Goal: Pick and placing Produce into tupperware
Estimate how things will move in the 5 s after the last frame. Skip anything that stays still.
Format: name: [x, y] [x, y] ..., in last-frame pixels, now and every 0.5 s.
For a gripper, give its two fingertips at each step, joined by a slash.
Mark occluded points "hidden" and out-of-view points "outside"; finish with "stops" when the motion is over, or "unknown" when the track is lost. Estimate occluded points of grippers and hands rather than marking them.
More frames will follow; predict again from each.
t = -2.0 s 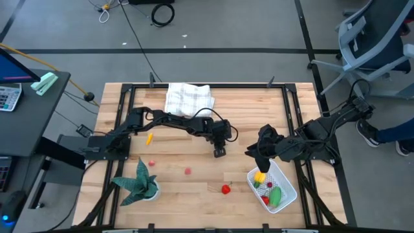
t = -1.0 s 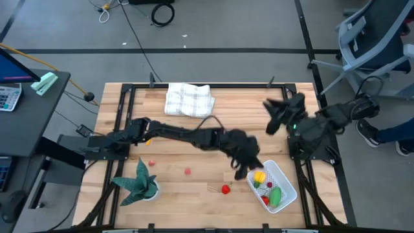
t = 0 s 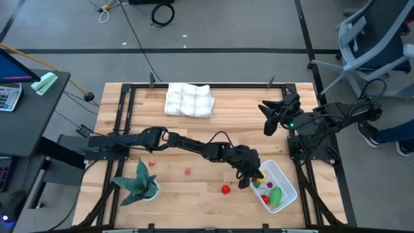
robot's left gripper: [263, 178]/[263, 179] [267, 171]/[266, 176] [233, 166]/[234, 169] [232, 175]/[233, 181] [229, 177]/[231, 185] [231, 177]/[233, 185] [229, 172]/[232, 180] [222, 175]/[226, 181] [225, 177]/[229, 183] stops

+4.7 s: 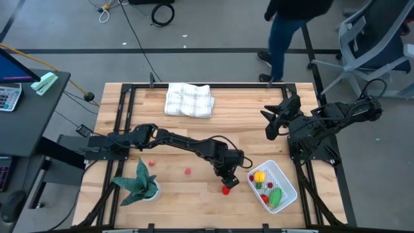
red strawberry: [226, 190] [226, 190] [226, 190] [226, 190] [226, 190] [229, 188] [244, 181] [259, 174] [263, 182] [262, 189] [261, 190]
robot's left gripper: [226, 178]/[230, 184] [227, 178]/[230, 184] [227, 178]/[231, 184] [228, 180]/[231, 185] [230, 182]/[231, 183] [231, 183]/[231, 183] [246, 178]/[246, 178] [264, 170]/[264, 170] [264, 176]/[264, 177] [250, 165]/[250, 170] [204, 149]/[204, 156]
robot's right gripper: [261, 111]/[265, 107] [261, 111]/[265, 107] [261, 111]/[265, 107] [261, 111]/[265, 107] [261, 111]/[265, 107] [261, 111]/[265, 107] [269, 106]/[274, 102] [276, 104]/[281, 101] [276, 105]/[280, 102] stops

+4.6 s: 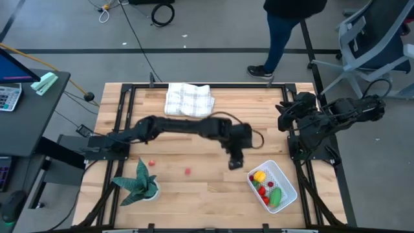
small yellow banana: hidden hidden [149, 138] [149, 138] [148, 138] [148, 137] hidden hidden [267, 170] [261, 176] [255, 182]
robot's left gripper: [243, 158]/[243, 163] [203, 145]/[203, 153] [165, 133]/[168, 138] [149, 139]/[155, 142] [145, 137]/[152, 140] [148, 137]/[152, 139] [176, 131]/[177, 131] [236, 122]/[236, 122] [268, 167]/[268, 167] [263, 172]/[263, 174] [247, 168]/[249, 174]
robot's right gripper: [276, 105]/[280, 102] [272, 107]/[276, 105] [267, 114]/[272, 111] [267, 110]/[272, 108] [267, 110]/[271, 108] [267, 110]/[271, 108] [267, 109]/[272, 107] [276, 89]/[282, 88] [290, 85]/[295, 84] [287, 90]/[292, 89] [284, 95]/[289, 93]

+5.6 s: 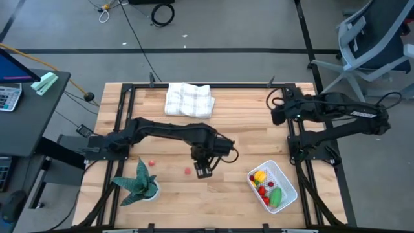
robot's left gripper: [199, 161]/[200, 167] [163, 144]/[166, 148] [145, 155]/[148, 158] [146, 158]/[152, 164] [147, 160]/[152, 166] [148, 159]/[152, 164] [149, 158]/[154, 164] [149, 159]/[154, 164] [149, 161]/[152, 164] [189, 149]/[190, 150] [256, 148]/[256, 149]
robot's right gripper: [275, 107]/[280, 105] [257, 132]/[260, 128] [238, 141]/[241, 136] [236, 142]/[239, 138] [236, 142]/[239, 138] [235, 141]/[239, 136] [235, 141]/[239, 136] [235, 141]/[239, 136] [236, 141]/[239, 136] [240, 120]/[244, 117] [267, 92]/[272, 90]

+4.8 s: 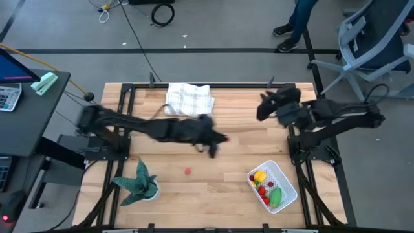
small pink fruit: [188, 171] [188, 171] [188, 171] [188, 171] [188, 171] [188, 171] [188, 171] [188, 171] [188, 172] [181, 176] [173, 180]
robot's left gripper: [227, 138]/[227, 138] [270, 172]/[270, 173] [261, 180]/[261, 187] [235, 159]/[237, 167] [195, 126]/[196, 131] [182, 102]/[183, 106] [168, 77]/[172, 83] [165, 73]/[170, 80] stops
robot's right gripper: [259, 95]/[265, 93] [268, 98]/[273, 95] [265, 102]/[270, 99] [261, 115]/[265, 111] [247, 130]/[250, 125] [214, 158]/[214, 153] [196, 166]/[196, 161] [182, 173]/[182, 162] [187, 176]/[187, 167] [187, 176]/[188, 167] [175, 179]/[175, 169]

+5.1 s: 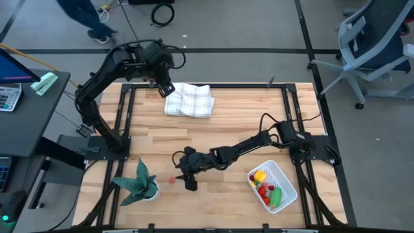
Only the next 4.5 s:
robot's right gripper: [175, 178]/[175, 168] [172, 177]/[172, 167] [173, 179]/[173, 169] [172, 186]/[172, 177] [165, 189]/[164, 179] [168, 187]/[168, 177] [171, 186]/[171, 177] [175, 190]/[175, 181] [177, 189]/[177, 182] [182, 175]/[182, 174]

